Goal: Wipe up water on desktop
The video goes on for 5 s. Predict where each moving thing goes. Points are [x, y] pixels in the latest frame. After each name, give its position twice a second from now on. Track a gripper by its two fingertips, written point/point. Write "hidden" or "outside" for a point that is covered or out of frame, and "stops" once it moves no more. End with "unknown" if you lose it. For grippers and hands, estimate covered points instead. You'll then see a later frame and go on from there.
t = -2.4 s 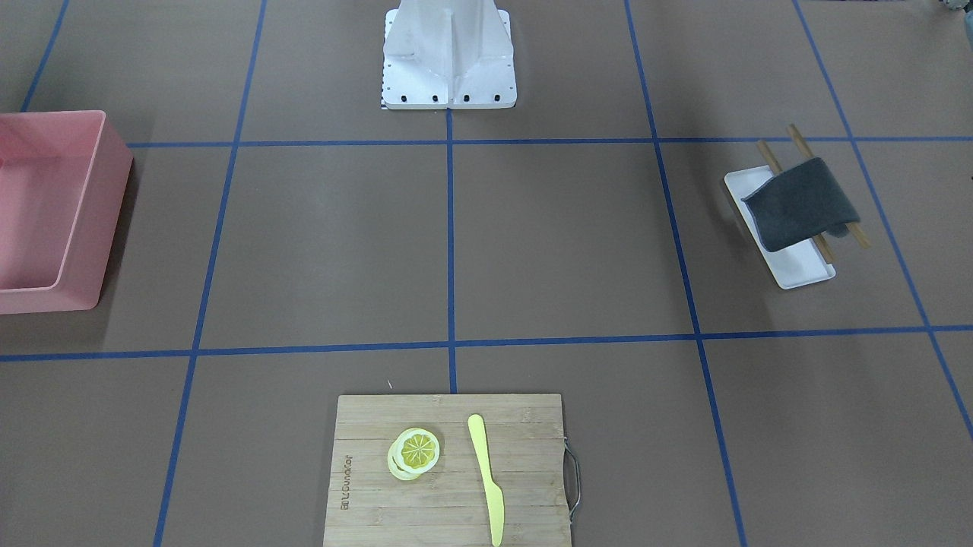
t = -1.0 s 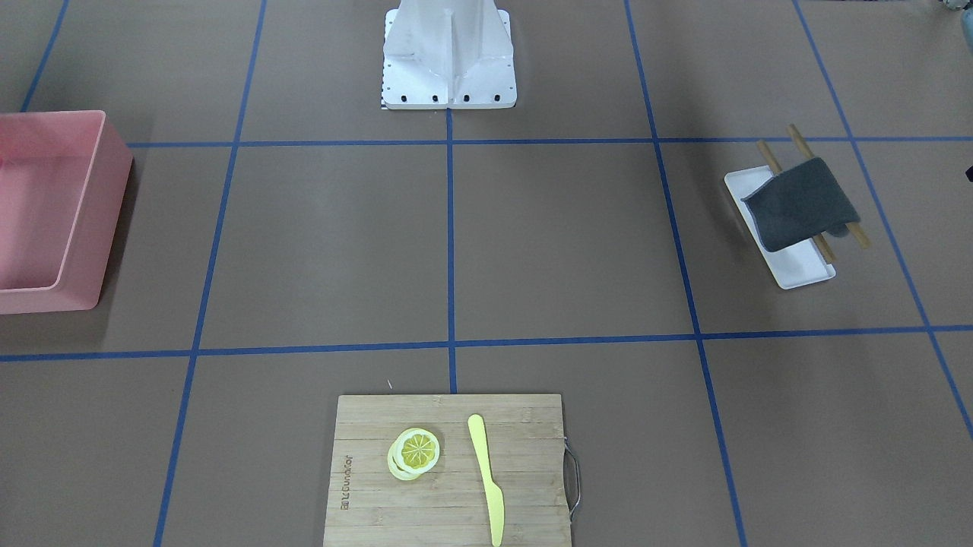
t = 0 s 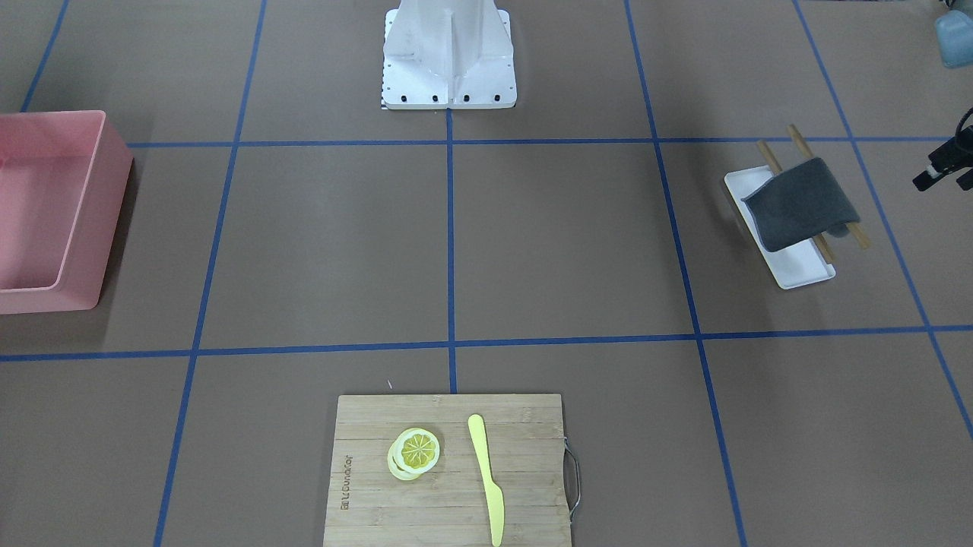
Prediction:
dark grey cloth: [800, 204] [800, 204] [799, 202] [797, 197] [795, 192] [796, 193] [797, 195] [798, 196] [797, 198] [798, 198] [757, 200]
robot's left gripper: outside/[933, 191] [898, 191]/[856, 194] [865, 191]/[831, 195] [848, 194]/[838, 195] [841, 186]/[833, 186] stops

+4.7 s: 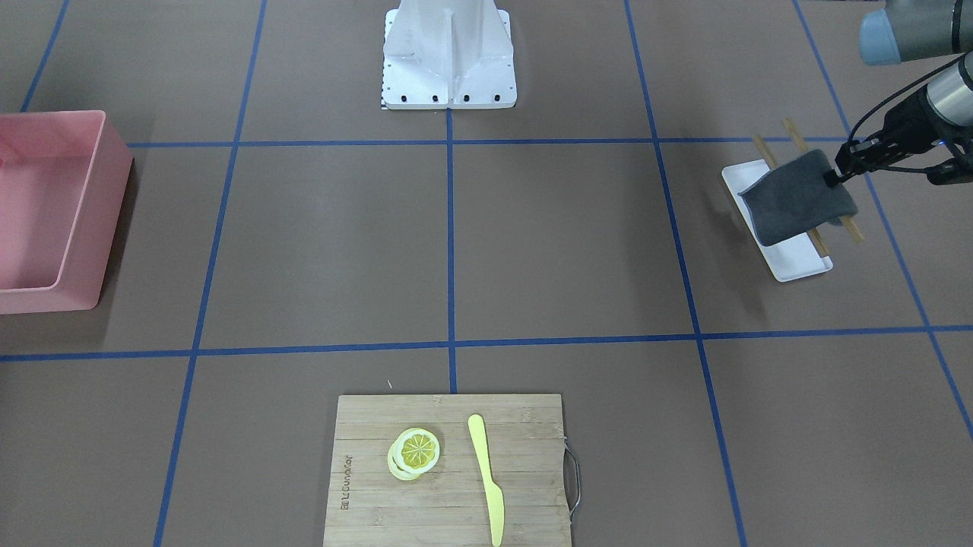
dark grey cloth: [798, 198] [723, 201] [647, 205] [572, 209] [431, 215] [403, 216] [398, 217] [395, 214] [393, 210] [393, 202] [395, 193]
robot's left gripper: [840, 186]/[837, 186] [832, 175]/[830, 175] [778, 177]/[777, 177] [601, 193]/[600, 193] [429, 190]/[427, 190] [395, 184]/[393, 185] [394, 186]/[391, 186] [391, 182]/[389, 183] [388, 178]/[385, 179] [387, 168]/[384, 168] [385, 157]/[383, 158]
robot's right gripper: outside outside outside [136, 214]/[65, 243] [322, 197]/[258, 229] [404, 168]/[347, 205] [407, 156]/[352, 193] [403, 139]/[349, 177] [407, 131]/[354, 169] [409, 139]/[354, 176] [407, 149]/[360, 178]

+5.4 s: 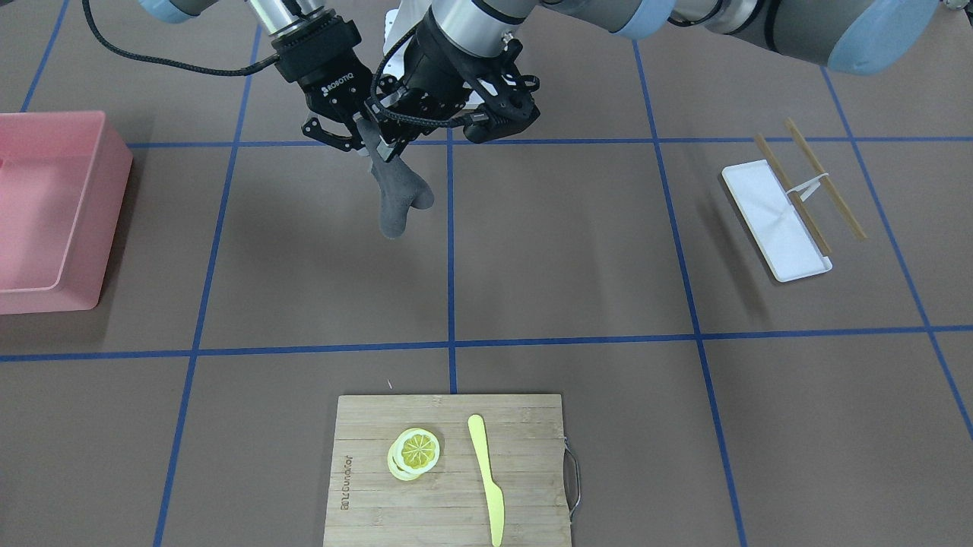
dark grey cloth: [397, 185] [338, 198] [307, 206] [330, 205] [353, 204] [297, 209] [214, 215] [336, 202] [353, 197] [259, 198] [165, 199]
robot's left gripper: [387, 157]/[384, 158] [428, 172]/[396, 181] [622, 250]/[572, 266] [804, 272]/[748, 281] [921, 264]/[856, 265] outside/[922, 249] outside/[931, 246] outside/[935, 245] outside/[941, 240] outside/[946, 233] outside/[955, 232]
robot's right gripper: [391, 165]/[384, 169] [365, 177]/[361, 179] [276, 199]/[272, 200] [300, 188]/[296, 188] [396, 173]/[392, 174] [258, 191]/[254, 191] [209, 192]/[206, 192] [353, 174]/[349, 174] [398, 169]/[394, 169] [283, 172]/[279, 172] [176, 180]/[172, 180]

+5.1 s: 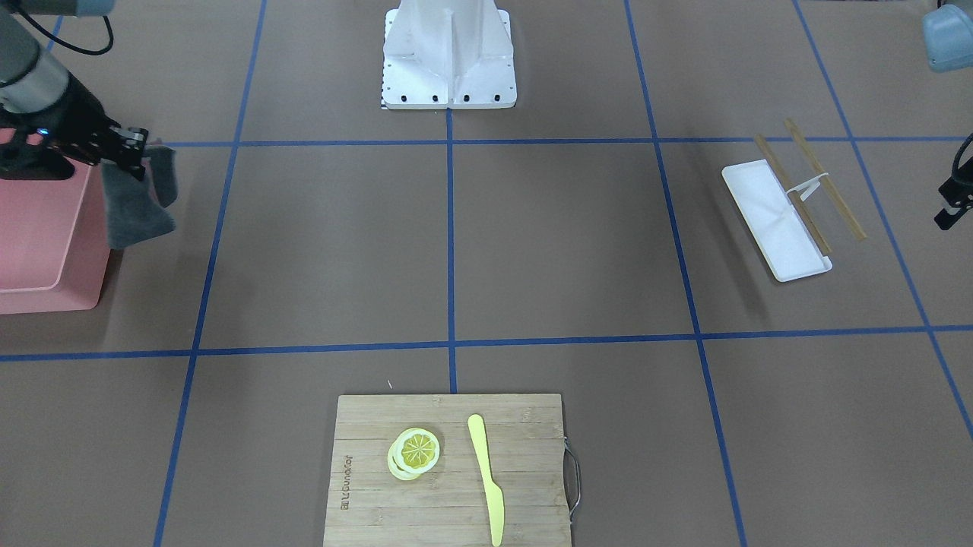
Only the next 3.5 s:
dark grey cloth: [138, 199] [56, 189] [6, 195] [18, 226] stops
robot's left gripper: outside/[956, 231] outside/[957, 227] outside/[962, 218] outside/[945, 194] outside/[955, 168] outside stops
robot's right gripper: [144, 174]/[140, 174] [13, 146]/[8, 146] outside outside outside outside stops

